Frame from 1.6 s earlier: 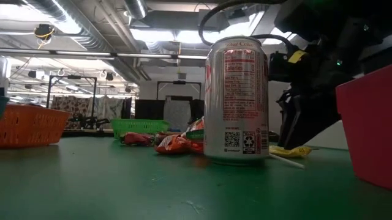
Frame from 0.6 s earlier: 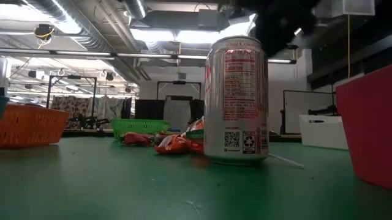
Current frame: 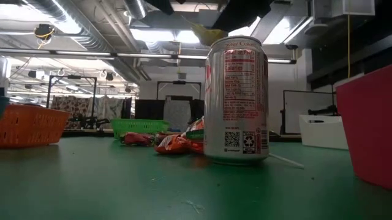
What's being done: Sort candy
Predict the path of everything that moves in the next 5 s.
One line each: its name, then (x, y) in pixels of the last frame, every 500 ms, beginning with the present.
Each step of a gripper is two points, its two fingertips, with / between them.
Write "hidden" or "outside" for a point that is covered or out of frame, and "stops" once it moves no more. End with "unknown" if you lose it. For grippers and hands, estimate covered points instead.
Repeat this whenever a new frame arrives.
yellow wrapped candy: (209, 35) (197, 32) (185, 28) (160, 28) hidden hidden hidden hidden hidden hidden hidden
robot's left gripper: (174, 12)/(183, 2) (181, 20)/(190, 12) (185, 17)/(185, 17) (151, 23)/(151, 23) outside outside stops
robot's right gripper: (210, 32)/(210, 32) (201, 21)/(201, 21) (200, 17)/(200, 17) (201, 17)/(202, 22) (201, 43)/(204, 47) (195, 91)/(200, 93) (194, 103)/(199, 104) (197, 115)/(202, 115) (199, 116)/(205, 115) (201, 118)/(206, 118) (204, 132)/(208, 131)

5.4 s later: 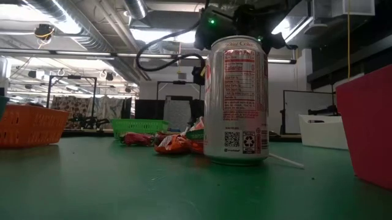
yellow and red candy packet: hidden (211, 110) (170, 56) (141, 15) (138, 11) (120, 14) (93, 18) hidden hidden hidden hidden
robot's left gripper: outside outside outside outside (123, 1)/outside outside outside outside stops
robot's right gripper: (213, 135)/(213, 135) (208, 101)/(208, 101) (164, 32)/(164, 32) outside outside outside outside (258, 29)/(246, 40) (275, 99)/(266, 100) (260, 125)/(253, 121) (250, 135)/(247, 133)

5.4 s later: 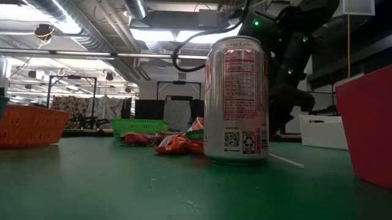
white and orange wrapped candy: hidden hidden hidden (190, 78) (170, 72) (158, 84) hidden hidden hidden hidden hidden
robot's left gripper: outside outside outside (91, 10)/(88, 3) (119, 30)/(121, 28) (124, 33)/(128, 31) (125, 34)/(128, 32) (130, 54)/(129, 54) (131, 113)/(129, 113) (137, 124)/(137, 124) (136, 141)/(133, 143)
robot's right gripper: (253, 143)/(251, 142) (249, 141)/(249, 141) (245, 125)/(245, 125) (198, 78)/(198, 78) (172, 75)/(172, 75) (162, 87)/(162, 88) (162, 89)/(166, 89) (189, 52)/(192, 54) (233, 30)/(233, 32) (247, 38)/(247, 41) (269, 40)/(268, 43)

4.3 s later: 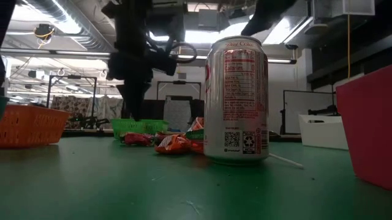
red wrapped candy: (137, 139) (136, 139) (135, 139) (125, 119) (76, 90) (20, 85) hidden hidden hidden hidden hidden
robot's left gripper: (138, 120)/(138, 120) (137, 134)/(133, 135) (136, 142)/(134, 144) (132, 127)/(132, 127) (70, 88)/(68, 87) (19, 88)/(15, 88) (25, 97)/(15, 98) (102, 86)/(95, 84) (169, 84)/(164, 83) (173, 107)/(179, 101) (176, 145)/(185, 142)
robot's right gripper: (243, 32)/(243, 35) (259, 40)/(258, 43) (278, 45)/(277, 48) (282, 64)/(280, 69) (282, 70)/(280, 74) (279, 66)/(277, 71) (279, 66)/(277, 71) (279, 67)/(277, 71) (280, 67)/(278, 72) stops

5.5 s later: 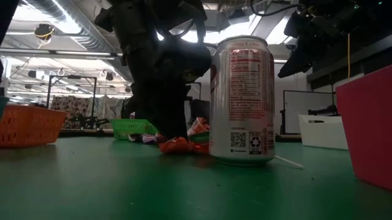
orange wrapped candy: (176, 145) (168, 127) (160, 98) (155, 94) (151, 97) hidden hidden hidden hidden hidden hidden
robot's left gripper: (176, 146)/(179, 146) (171, 126)/(171, 126) (165, 88)/(165, 88) (155, 94)/(155, 94) (150, 95)/(153, 95) (150, 95)/(153, 95) (150, 95)/(153, 95) (150, 95)/(153, 95) (150, 94)/(154, 95) (152, 94)/(155, 95) (165, 88)/(168, 88)
robot's right gripper: (282, 70)/(280, 74) (282, 69)/(280, 74) (269, 70)/(268, 74) (250, 80)/(249, 85) (228, 88)/(228, 93) (217, 112)/(219, 114) (214, 135)/(217, 135) (214, 145)/(215, 145) (223, 133)/(223, 133) (240, 78)/(240, 78) (319, 0)/(318, 2)

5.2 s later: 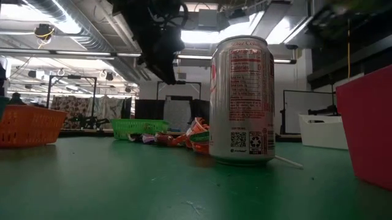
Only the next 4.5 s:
purple wrapped candy: (149, 139) (149, 139) (149, 139) (149, 139) (149, 139) (148, 139) (156, 136) (180, 116) (206, 87) (217, 71)
robot's left gripper: (171, 84)/(175, 84) (177, 79)/(180, 79) (174, 81)/(176, 80) (157, 102)/(161, 102) (150, 132)/(155, 133) (145, 148)/(149, 150) (148, 146)/(148, 146) (176, 118)/(176, 118) (205, 86)/(205, 86) (232, 59)/(232, 59)
robot's right gripper: outside outside outside outside outside outside outside outside (270, 16)/(264, 21) (260, 29)/(254, 32)

